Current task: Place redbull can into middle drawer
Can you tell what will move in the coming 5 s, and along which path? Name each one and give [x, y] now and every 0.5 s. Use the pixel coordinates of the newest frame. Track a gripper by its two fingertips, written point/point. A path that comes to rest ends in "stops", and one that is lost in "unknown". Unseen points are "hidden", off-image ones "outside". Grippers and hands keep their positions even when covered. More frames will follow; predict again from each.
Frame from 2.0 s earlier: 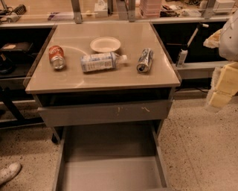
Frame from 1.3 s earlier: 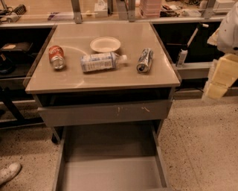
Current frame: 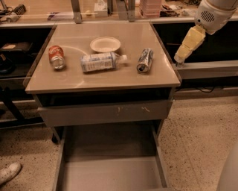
robot gripper with yellow fingers: [178, 60]/[197, 30] [167, 59]/[196, 39] [160, 58]/[192, 42] [156, 51]/[191, 43] [145, 48]/[181, 43] [137, 48]/[173, 43] [136, 48]/[173, 43] [128, 57]/[164, 53] [124, 60]/[160, 56] [121, 60]/[157, 56] [121, 60]/[157, 55]

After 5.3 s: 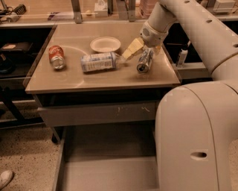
silver and blue Red Bull can: [145, 60] [145, 60] [147, 60] [147, 57] [146, 56] [145, 57] [148, 56] [151, 62] [152, 64] [153, 66] [157, 75]
robot gripper with yellow fingers: [121, 60]/[157, 55] [127, 62]/[161, 57] [133, 63]/[163, 58] [142, 63]/[157, 57] [142, 64]/[152, 55] [142, 64]/[151, 55] [144, 64]/[154, 55] [148, 69]/[157, 60] [148, 72]/[158, 63] [149, 74]/[159, 64] [152, 83]/[163, 73]

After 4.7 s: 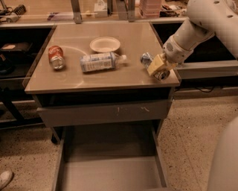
silver and blue Red Bull can: [155, 66] [156, 77] [154, 84] [154, 93] [154, 102] [151, 115] [141, 133] [130, 143] [124, 148] [119, 152] [116, 156]
robot gripper with yellow fingers: [150, 75]/[161, 65] [151, 86]/[162, 76] [149, 93]/[160, 82] [149, 102]/[160, 92] [148, 112]/[160, 101] [145, 124]/[157, 114] [134, 142]/[146, 132] [124, 151]/[136, 142] [118, 155]/[130, 147] [113, 159]/[125, 151] [110, 162]/[122, 155]

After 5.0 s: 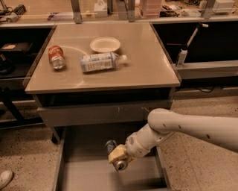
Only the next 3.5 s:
silver and blue Red Bull can: [116, 156] [114, 159] [112, 161] [111, 163] [111, 166] [110, 168] stops
robot gripper with yellow fingers: [110, 162]/[122, 155] [108, 166]/[120, 159] [106, 167]/[118, 160] [104, 168]/[117, 163] [104, 170]/[116, 166] [104, 172]/[116, 168] stops

